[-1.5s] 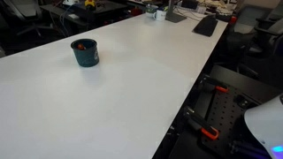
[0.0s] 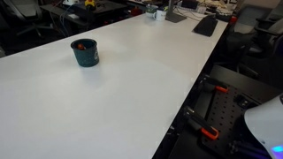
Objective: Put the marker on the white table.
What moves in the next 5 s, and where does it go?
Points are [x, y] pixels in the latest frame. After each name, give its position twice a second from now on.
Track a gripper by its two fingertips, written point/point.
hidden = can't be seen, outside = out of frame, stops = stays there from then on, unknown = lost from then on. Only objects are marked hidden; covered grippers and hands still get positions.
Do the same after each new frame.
gripper: outside outside outside outside [91, 15]/[66, 17] [85, 25]/[59, 25] [89, 33]/[64, 33] [93, 35]/[69, 35] [98, 47]/[76, 48] [98, 46]/[76, 47] [99, 44]/[77, 46]

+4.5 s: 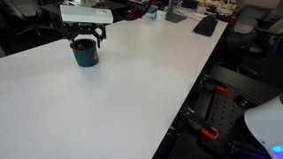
marker with orange-red cap: [84, 51] [84, 51] [84, 51] [83, 51] [82, 51] [81, 51] [79, 50] [76, 43] [81, 10] hidden hidden
gripper: [98, 46]/[76, 47] [99, 44]/[77, 46] [96, 43]/[73, 45] [90, 45]/[73, 47] [87, 46]/[75, 47] [84, 46]/[79, 46] [83, 45]/[78, 46] [81, 38]/[75, 39] outside outside [129, 8]/[124, 9]

